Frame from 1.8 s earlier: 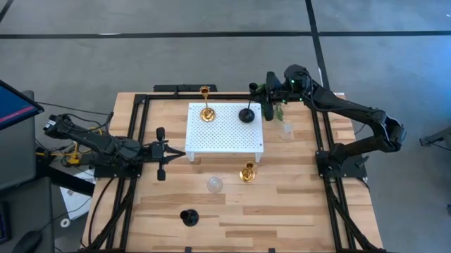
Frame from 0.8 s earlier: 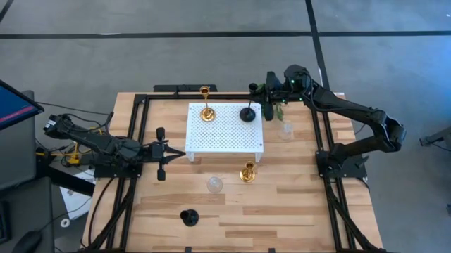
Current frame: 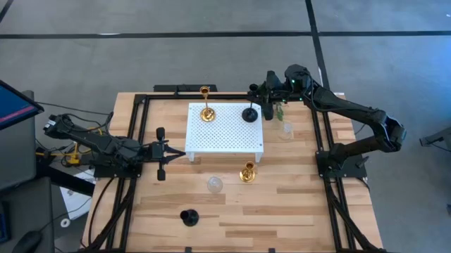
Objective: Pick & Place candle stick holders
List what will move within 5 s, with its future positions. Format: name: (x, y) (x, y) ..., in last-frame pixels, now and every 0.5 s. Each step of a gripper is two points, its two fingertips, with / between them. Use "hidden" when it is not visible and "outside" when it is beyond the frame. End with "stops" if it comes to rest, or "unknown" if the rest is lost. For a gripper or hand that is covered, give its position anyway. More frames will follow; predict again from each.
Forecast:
robot's right gripper: (247, 99)/(247, 94) (247, 99)/(248, 94) (250, 105)/(253, 96) (263, 111)/(265, 103) (277, 135)/(277, 130) (269, 156)/(269, 153) (270, 168)/(270, 165) (281, 159)/(281, 158) (270, 168)/(270, 168) (257, 178)/(257, 178) (254, 180)/(254, 180)

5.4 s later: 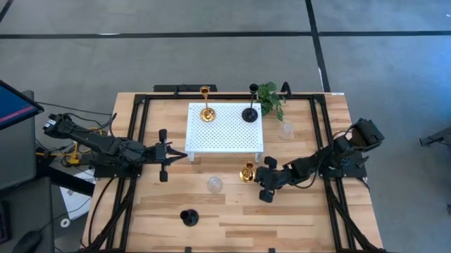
robot's right gripper: (254, 181)/(254, 181) (253, 178)/(253, 178) (259, 178)/(259, 178) (264, 175)/(264, 175) (257, 176)/(257, 172) (249, 180)/(250, 170) (246, 175)/(247, 169) stops

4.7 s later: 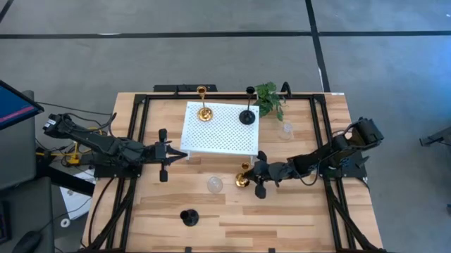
short gold candlestick holder: (243, 176) (249, 170) (248, 168) (235, 170) (228, 167) (228, 162) stops
robot's left gripper: (187, 154)/(187, 155) (188, 155)/(188, 156) (200, 161)/(200, 163) (207, 166)/(206, 176) (215, 154)/(216, 163) (221, 150)/(221, 158) (223, 154)/(222, 160) (229, 156)/(228, 161) stops
robot's right gripper: (242, 176)/(242, 175) (249, 170)/(249, 170) (248, 168)/(248, 167) (234, 170)/(234, 169) (228, 166)/(228, 166) (227, 161)/(227, 161) stops

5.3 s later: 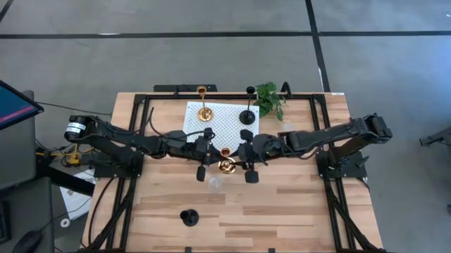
short gold candlestick holder: (226, 162) (219, 143) (212, 125) (211, 119) stops
robot's left gripper: (228, 158)/(228, 158) (220, 138)/(220, 138) (213, 118)/(213, 118) (212, 113)/(212, 114) (214, 114)/(215, 116) (214, 114)/(216, 118) (210, 113)/(213, 121) (195, 122)/(196, 128) (194, 144)/(194, 144) (193, 150)/(193, 150) (193, 151)/(193, 151)
robot's right gripper: (230, 163)/(229, 158) (245, 156)/(245, 155) (249, 155)/(249, 155) (251, 156)/(251, 156) (250, 158)/(250, 158) (250, 158)/(250, 158) (251, 163)/(251, 163) (254, 166)/(254, 166) (255, 167)/(255, 167) (254, 162)/(254, 162) (253, 156)/(253, 156)

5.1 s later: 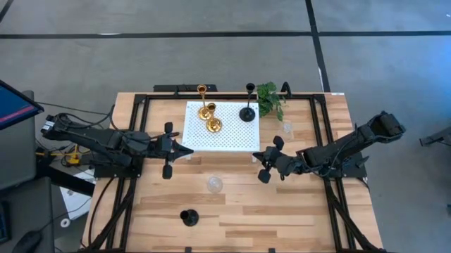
robot's left gripper: (193, 151)/(193, 151) (193, 151)/(193, 151) (189, 153)/(189, 153) (180, 170)/(180, 170) (178, 181)/(178, 181) (177, 186)/(177, 186) (177, 186)/(177, 186) (176, 188)/(176, 188) (177, 188)/(177, 188) (178, 201)/(178, 201) (181, 212)/(181, 212)
robot's right gripper: (253, 154)/(253, 154) (253, 152)/(253, 152) (256, 167)/(256, 167) stops

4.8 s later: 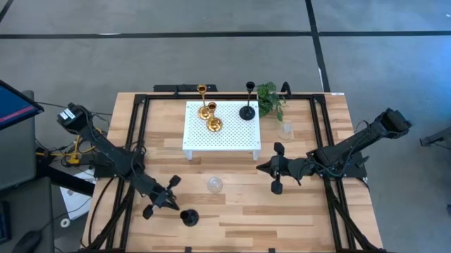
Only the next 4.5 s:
short black candlestick holder: (190, 217) (190, 217) (190, 217) (190, 217) (190, 217) (190, 217) (190, 217) (191, 209) (193, 201) (195, 193)
robot's left gripper: (179, 209)/(179, 209) (185, 210)/(185, 210) (189, 205)/(188, 207) (190, 204)/(186, 210) (191, 209)/(184, 217) (194, 212)/(187, 220) (194, 217)/(189, 222) (193, 219)/(192, 219) (196, 208)/(196, 209) (199, 195)/(199, 196)

